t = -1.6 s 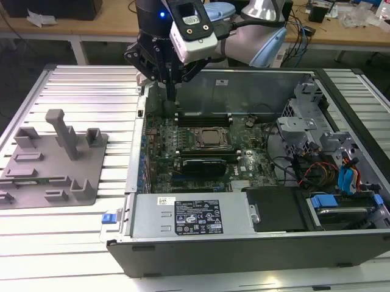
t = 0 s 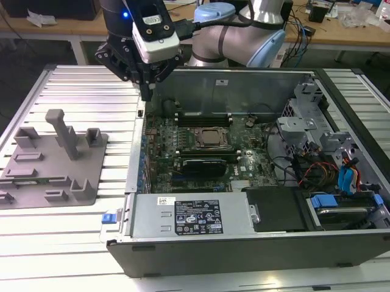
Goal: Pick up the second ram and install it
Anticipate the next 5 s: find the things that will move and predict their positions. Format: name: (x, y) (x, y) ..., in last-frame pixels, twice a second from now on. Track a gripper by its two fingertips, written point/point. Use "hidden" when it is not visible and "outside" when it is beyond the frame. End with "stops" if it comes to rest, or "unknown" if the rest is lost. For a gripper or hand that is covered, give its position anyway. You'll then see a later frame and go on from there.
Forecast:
gripper: (146, 110)/(146, 110) (142, 110)/(142, 110) (136, 111)/(136, 111) (131, 111)/(131, 111) (125, 111)/(125, 111) (115, 111)/(115, 111) (106, 112)/(106, 112) (93, 112)/(93, 112) (88, 112)/(88, 112) (82, 112)/(82, 112) (78, 113)/(78, 113)

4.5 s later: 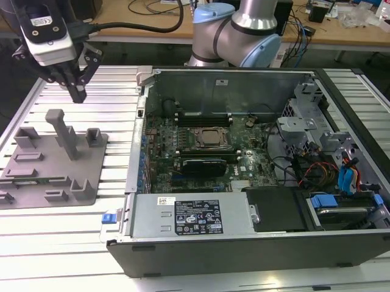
gripper: (82, 112)/(82, 112) (78, 113)/(78, 113) (73, 113)/(73, 113) (64, 114)/(64, 114) (59, 114)/(59, 114) (54, 115)/(54, 115) (51, 116)/(51, 116) (45, 116)/(45, 116) (38, 120)/(38, 120) (29, 125)/(29, 125) (24, 132)/(24, 132)

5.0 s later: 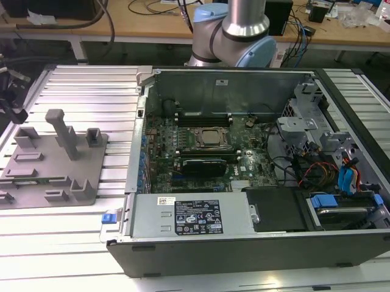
gripper: (24, 132)/(24, 132) (18, 139)/(18, 139) (16, 147)/(16, 147) stops

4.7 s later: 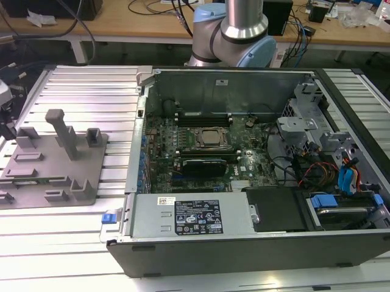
gripper: (14, 148)/(14, 148) (13, 148)/(13, 148) (13, 148)/(13, 148) (12, 148)/(12, 148) (11, 149)/(11, 149) (11, 149)/(11, 149) (10, 149)/(10, 149) (10, 150)/(10, 150) (11, 153)/(11, 153) (13, 159)/(13, 159) (15, 167)/(15, 167)

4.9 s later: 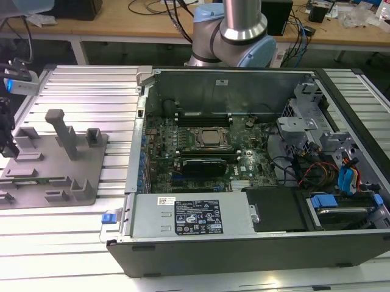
gripper: (15, 166)/(15, 166) (17, 176)/(17, 176) (21, 182)/(21, 182) (22, 184)/(22, 184) (23, 185)/(23, 185) (22, 185)/(22, 185) (24, 180)/(21, 190) (27, 181)/(23, 192) stops

